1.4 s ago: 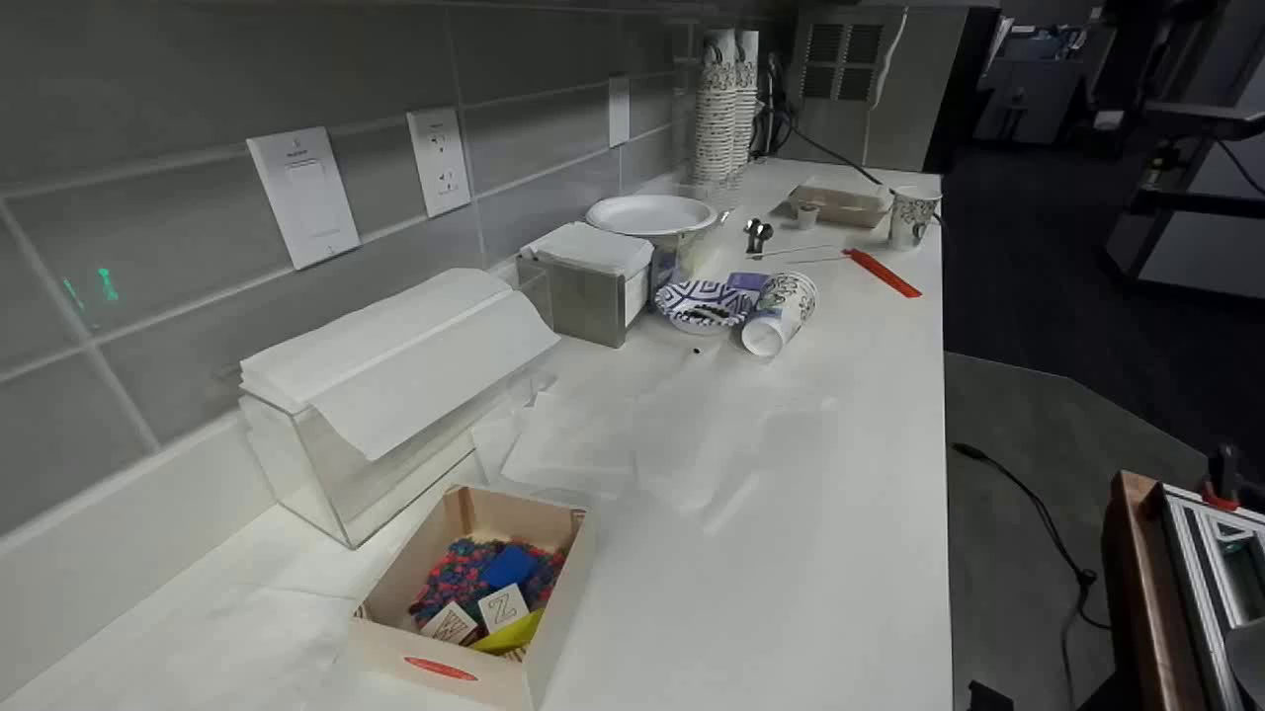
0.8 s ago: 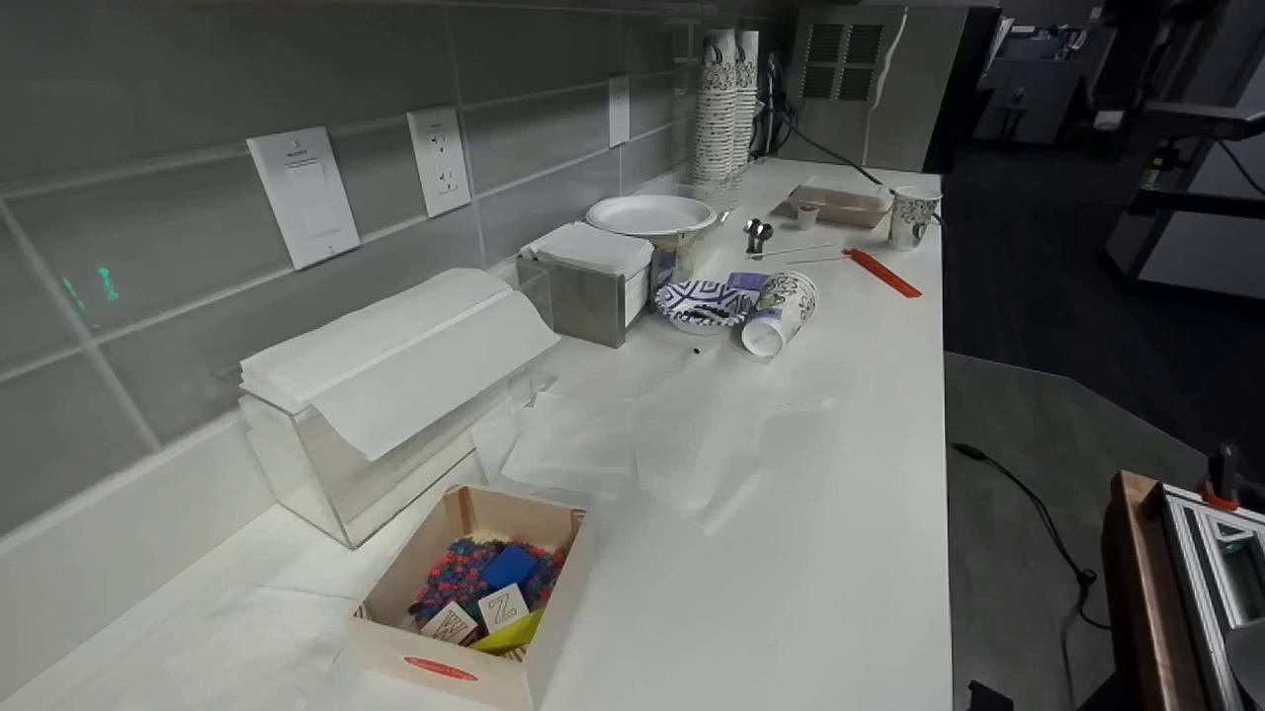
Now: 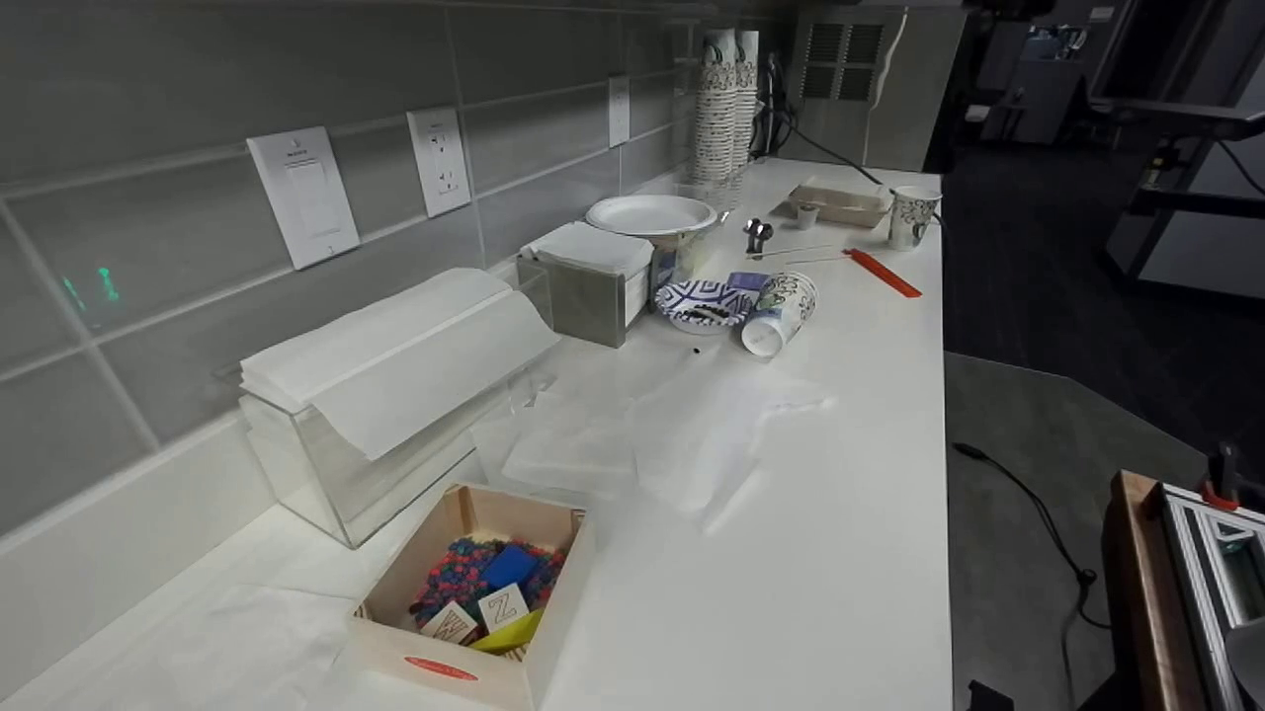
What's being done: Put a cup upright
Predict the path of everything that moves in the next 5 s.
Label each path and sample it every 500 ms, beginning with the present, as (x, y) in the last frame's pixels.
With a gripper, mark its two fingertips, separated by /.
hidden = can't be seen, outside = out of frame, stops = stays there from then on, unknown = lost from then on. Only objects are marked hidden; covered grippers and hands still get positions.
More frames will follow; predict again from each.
gripper: (955, 140)/(965, 150) (861, 154)/(871, 159) (840, 186)/(843, 179) (829, 226)/(828, 214) (824, 232)/(823, 221) (813, 264)/(816, 252) (801, 274)/(804, 265) (791, 279)/(793, 271) (793, 280)/(794, 278) (798, 268)/(798, 268) (794, 257)/(794, 257)

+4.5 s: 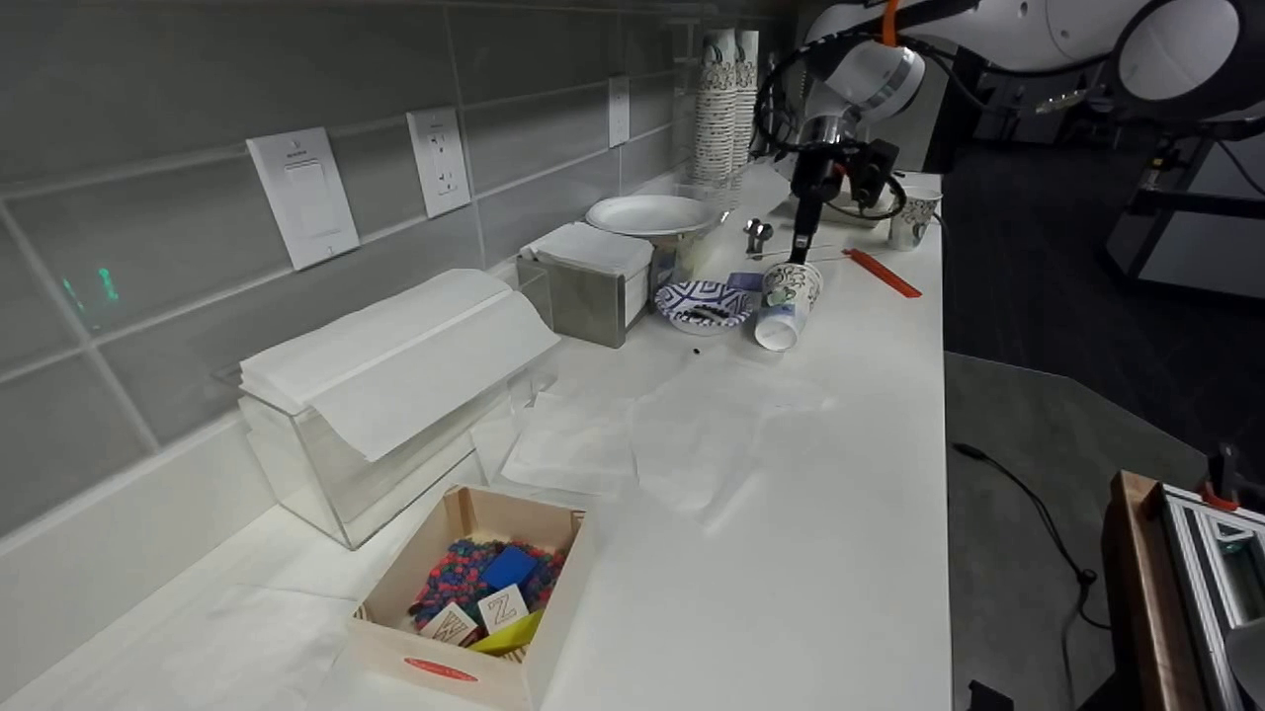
patterned paper cup: (789, 300) (784, 287) (774, 266) (789, 247) (808, 213) (853, 227) (840, 221) (817, 248) (795, 275) (777, 296) (780, 296)
patterned paper cup: (785, 310) (780, 295) (770, 275) stops
gripper: (798, 267)/(799, 267) (793, 258)/(793, 257) (779, 243)/(779, 243) (792, 225)/(792, 226) (822, 190)/(822, 191) (865, 202)/(865, 203) (857, 191)/(857, 193) (850, 193)/(850, 195) (808, 244)/(809, 246) (798, 279)/(799, 282) (805, 262)/(821, 296)

